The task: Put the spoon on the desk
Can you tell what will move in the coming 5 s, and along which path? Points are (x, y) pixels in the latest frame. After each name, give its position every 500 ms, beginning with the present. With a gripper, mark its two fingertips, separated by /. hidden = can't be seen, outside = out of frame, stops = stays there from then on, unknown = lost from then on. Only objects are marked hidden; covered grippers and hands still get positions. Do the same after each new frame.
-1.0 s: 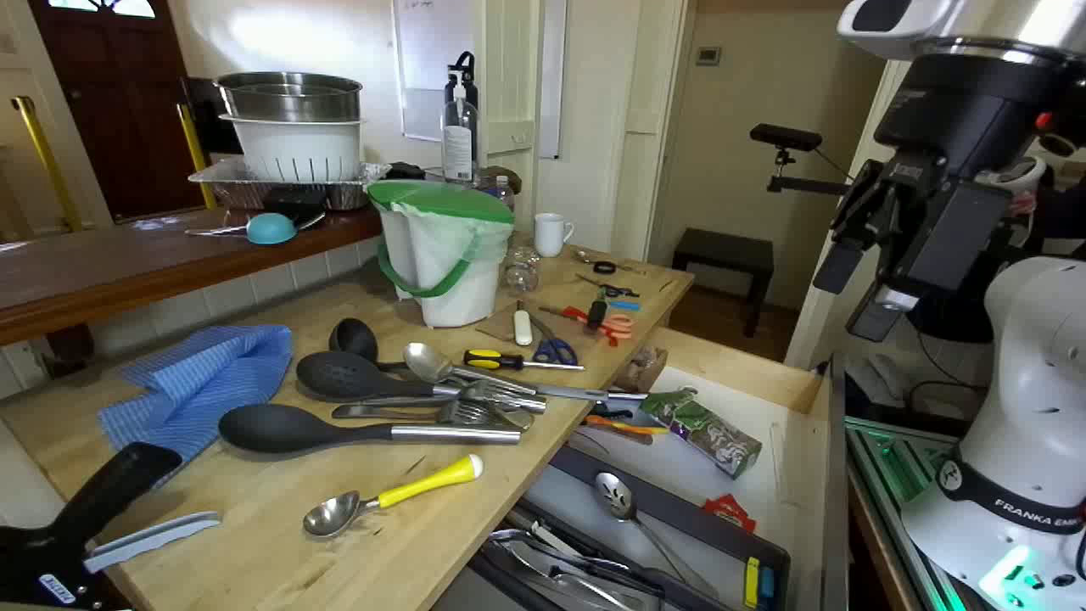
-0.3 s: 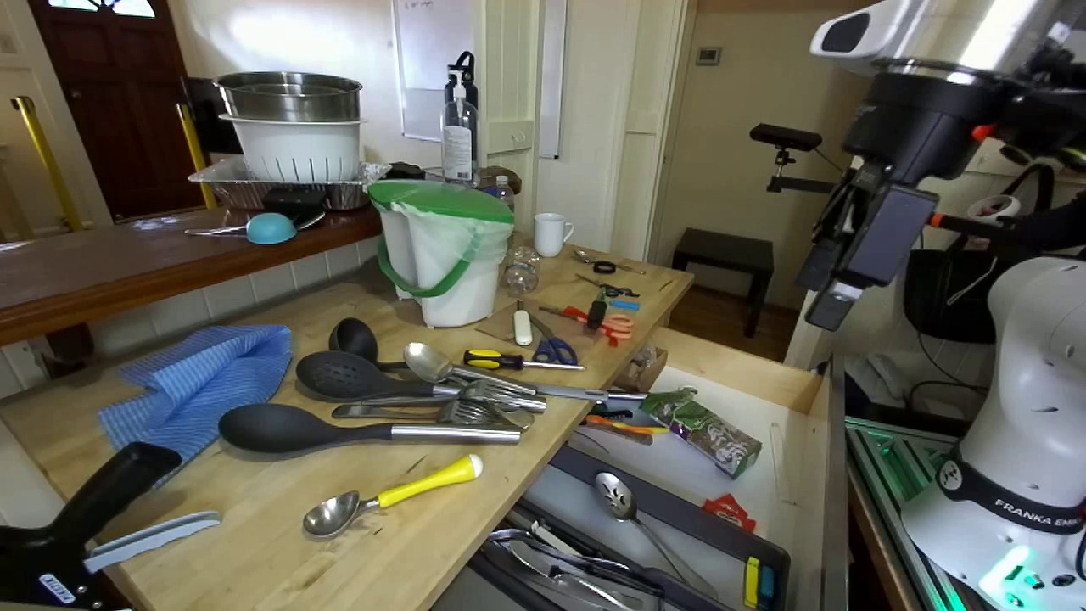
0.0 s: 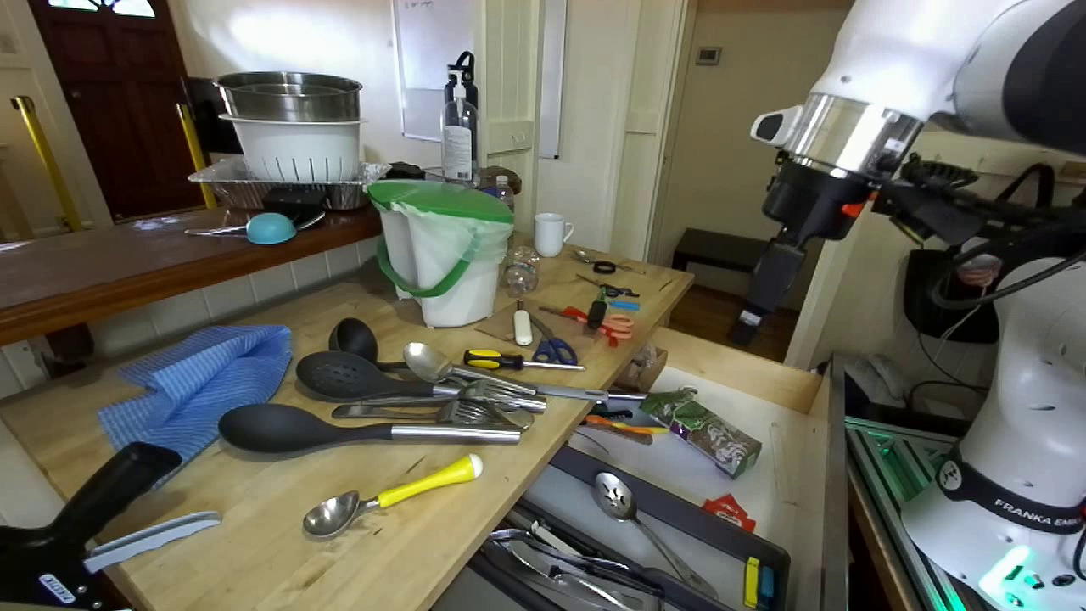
slotted metal spoon: (657, 536) (657, 536) (657, 536) (657, 536) (657, 536) (657, 536) (657, 536) (662, 533) (679, 523) (696, 513) (695, 468)
gripper: (749, 313)/(737, 340) (724, 360)/(705, 390) (712, 375)/(687, 401) (672, 445)/(639, 464) (646, 508)/(627, 520) (653, 501)/(617, 521) (657, 514)/(627, 532) (649, 530)/(634, 539) (639, 537)/(635, 540) (669, 543)/(668, 546) (714, 475)/(713, 478)

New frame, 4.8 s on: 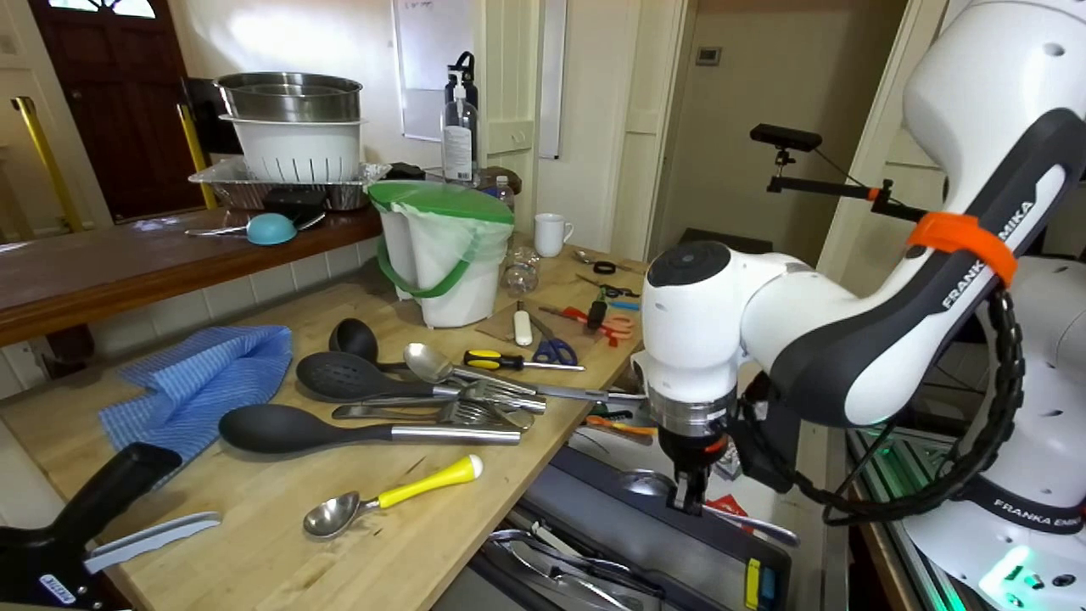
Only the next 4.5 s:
slotted metal spoon: (706, 507) (679, 408) (627, 323) (596, 298) (550, 289) (533, 289) (529, 293) (525, 297) (516, 309) (514, 315)
gripper: (692, 507)/(691, 510) (695, 415)/(695, 419) (614, 309)/(613, 311) (602, 311)/(600, 313) (552, 274)/(550, 275) (523, 319)/(522, 321) (530, 288)/(528, 290) (530, 300)/(530, 302) (518, 308)/(518, 311) (500, 289)/(494, 318)

